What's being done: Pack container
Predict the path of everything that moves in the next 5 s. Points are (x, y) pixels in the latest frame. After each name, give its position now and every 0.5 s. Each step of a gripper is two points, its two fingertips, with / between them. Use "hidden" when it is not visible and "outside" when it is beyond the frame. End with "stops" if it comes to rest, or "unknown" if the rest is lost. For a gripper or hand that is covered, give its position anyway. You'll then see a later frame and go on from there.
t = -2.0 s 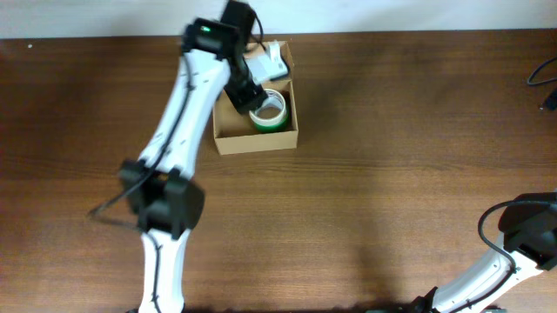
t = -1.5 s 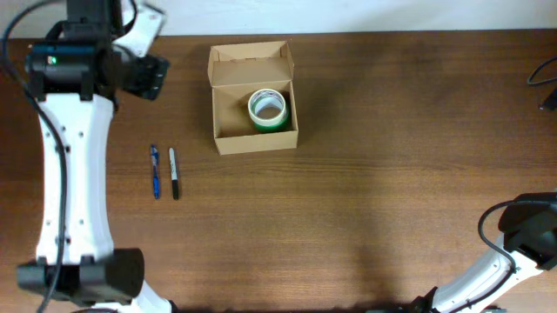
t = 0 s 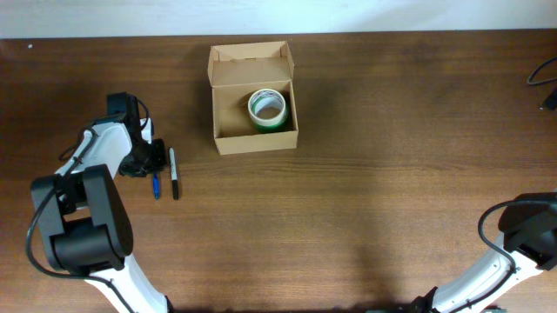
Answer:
blue pen: (155, 171) (145, 139) (180, 119) (227, 102) (249, 105) (256, 121) (260, 131) (260, 135) (257, 140) stops
robot's left gripper: (150, 172)/(161, 169) (152, 156)/(153, 156) (145, 40)/(146, 40) (247, 80)/(247, 81) (251, 104)/(251, 104) (263, 122)/(263, 123) (262, 130)/(262, 130) (259, 121)/(263, 138) (224, 68)/(239, 86) (118, 69)/(144, 70) (152, 163)/(182, 157)

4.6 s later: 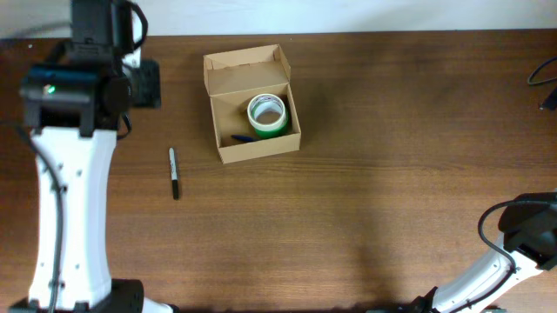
grey marker with black cap: (173, 173) (173, 173) (173, 173) (173, 173) (173, 173) (173, 173) (172, 174) (171, 174) (172, 174) (172, 153) (190, 108)
robot's left gripper: (121, 92)/(145, 92) (157, 173)/(186, 166) (165, 182)/(190, 172) (165, 179)/(183, 171) (165, 180)/(183, 172) (159, 189)/(178, 182) (160, 185)/(176, 179) (159, 172)/(176, 169) (171, 174)/(177, 174) (174, 170)/(176, 170) (163, 69)/(164, 69)

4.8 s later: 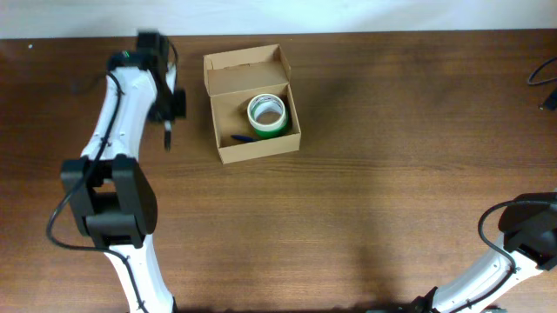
grey marker with black cap: (168, 122) (224, 86) (245, 105) (256, 128) (262, 138) (260, 145) (259, 150) stops
robot's left gripper: (166, 113)/(168, 113) (217, 68)/(218, 69) (254, 108)/(254, 109) (258, 130)/(258, 131) (262, 141)/(262, 142) (259, 128)/(267, 150) (251, 93)/(265, 123) (182, 49)/(202, 55) (153, 81)/(153, 81) (189, 105)/(189, 105) (191, 91)/(191, 91)
robot's right gripper: (554, 111)/outside (554, 111)/outside (554, 111)/outside (554, 111)/outside (554, 111)/outside (554, 111)/outside (554, 111)/outside (536, 105)/(550, 115) (410, 82)/(410, 82) (370, 111)/(370, 111) (327, 125)/(327, 125)

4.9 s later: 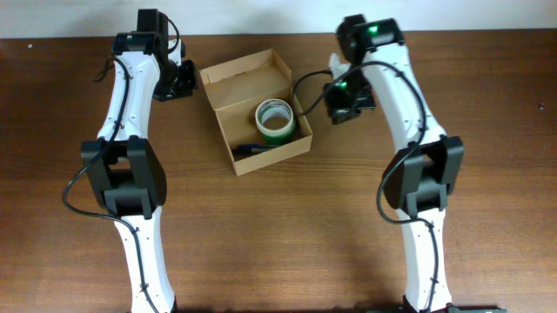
cardboard box with hinged lid: (256, 112) (256, 112) (256, 111) (256, 110) (256, 110) (256, 110) (256, 109) (257, 104) (258, 97) (257, 98) (259, 102)
grey marker with black cap: (259, 150) (255, 150) (252, 149) (250, 148) (250, 148) (250, 148) (250, 147) (249, 146) stops
robot's left gripper: (191, 92)/(191, 92) (193, 91)/(193, 91) (196, 91)/(196, 91) (191, 75)/(191, 75) (211, 89)/(211, 89) (214, 81)/(214, 81) (217, 75)/(217, 75) (224, 71)/(224, 71) (221, 47)/(221, 47) (228, 42)/(228, 42) (236, 39)/(236, 39)
robot's right gripper: (334, 122)/(334, 122) (314, 135)/(314, 135) (304, 140)/(304, 140) (341, 97)/(341, 97) (346, 70)/(346, 70) (320, 91)/(320, 91) (298, 81)/(298, 81) (292, 75)/(292, 75) (290, 71)/(290, 71) (290, 57)/(290, 57) (294, 50)/(294, 50)

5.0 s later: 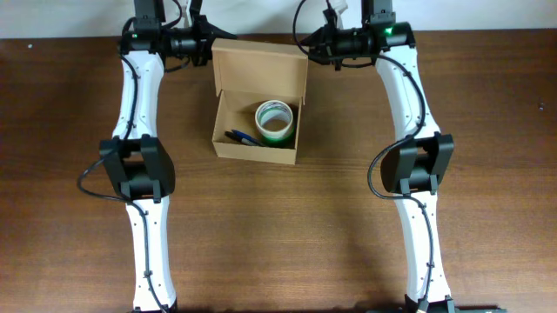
cardboard box with hinged lid: (259, 102) (258, 117) (257, 126) stops
robot's left gripper: (236, 39)/(236, 39) (234, 80)/(234, 80) (223, 88)/(223, 88) (199, 52)/(199, 52) (206, 92)/(206, 92) (224, 121)/(224, 121) (226, 132)/(226, 132) (199, 89)/(201, 90) (100, 50)/(118, 48) (75, 54)/(130, 50) (75, 54)/(130, 50)
robot's right gripper: (294, 50)/(294, 50) (288, 77)/(288, 77) (282, 99)/(282, 99) (297, 74)/(297, 74) (298, 103)/(298, 103) (296, 127)/(296, 127) (300, 135)/(300, 135) (334, 81)/(334, 81) (449, 43)/(453, 44) (422, 35)/(471, 48) (422, 34)/(471, 48)

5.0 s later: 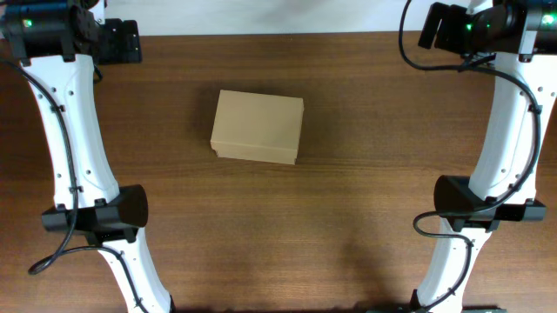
robot's left gripper: (75, 54)/(130, 50) (75, 54)/(130, 50) (75, 54)/(130, 50) (75, 54)/(130, 50) (75, 54)/(130, 50) (75, 54)/(130, 50) (73, 61)/(133, 58) (43, 134)/(117, 125) (49, 182)/(118, 166) (105, 193)/(157, 182) (119, 200)/(168, 190)
robot's right gripper: (422, 34)/(471, 48) (440, 20)/(496, 35) (483, 76)/(548, 93) (425, 183)/(472, 194) (409, 197)/(451, 207) stops

